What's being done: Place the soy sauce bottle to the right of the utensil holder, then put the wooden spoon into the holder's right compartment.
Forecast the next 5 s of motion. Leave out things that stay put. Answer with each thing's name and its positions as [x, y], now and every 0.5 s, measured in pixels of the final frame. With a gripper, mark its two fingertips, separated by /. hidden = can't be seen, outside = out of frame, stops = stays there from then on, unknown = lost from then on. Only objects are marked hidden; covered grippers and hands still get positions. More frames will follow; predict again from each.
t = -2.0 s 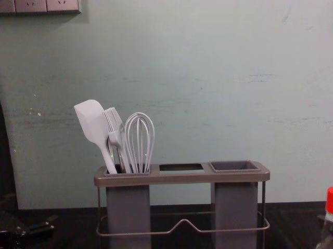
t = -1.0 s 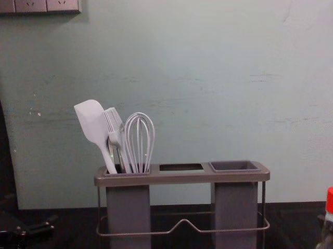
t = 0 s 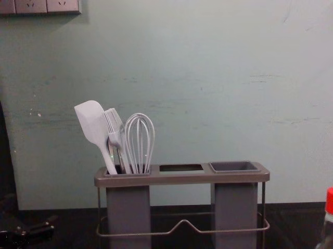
soy sauce bottle with red cap: [329, 226] [329, 226] [329, 226] [329, 226] [329, 226] [330, 225] [323, 217] [315, 209] [303, 208] [291, 209] [291, 209]
right gripper: outside outside [324, 206]/[332, 202] [298, 203]/[331, 195] [306, 200]/[330, 188] [313, 191]/[330, 181] [303, 180]/[318, 171] [293, 168]/[306, 161] [283, 162]/[297, 156] [273, 158]/[290, 151] [280, 142]/[310, 132]

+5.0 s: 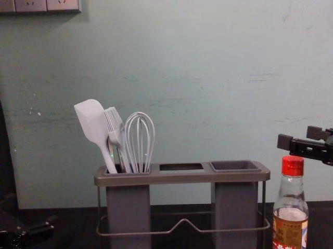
right gripper: [280, 142]/[310, 132] [276, 154]/[308, 141] [237, 211]/[273, 187] [232, 218]/[268, 193] outside outside outside outside outside outside outside

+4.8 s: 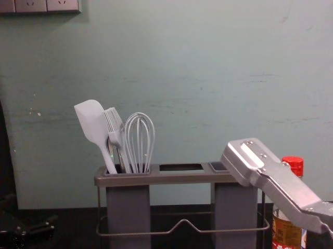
wooden spoon: hidden hidden hidden hidden [276, 238] [309, 203] [315, 193] [316, 165] [285, 128] [249, 99] [233, 96]
right gripper: outside outside outside outside outside [266, 187]/[319, 156] [273, 176]/[327, 145] [273, 136]/[328, 108] [242, 86]/[292, 64] [212, 60]/[255, 40] [198, 59]/[237, 39]

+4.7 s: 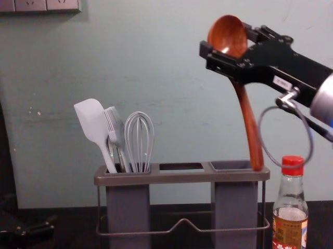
wooden spoon: [238, 86] [229, 102] [220, 119] [221, 141] [221, 163] [222, 176] stops
right gripper: [203, 49]/[243, 30] [194, 66]/[232, 45] [185, 83]/[221, 60] [188, 85]/[225, 62] [190, 87]/[230, 64] [201, 89]/[245, 66] [234, 110]/[283, 90] [260, 141]/[312, 121] outside [317, 185]/[332, 185] [310, 186]/[332, 188]

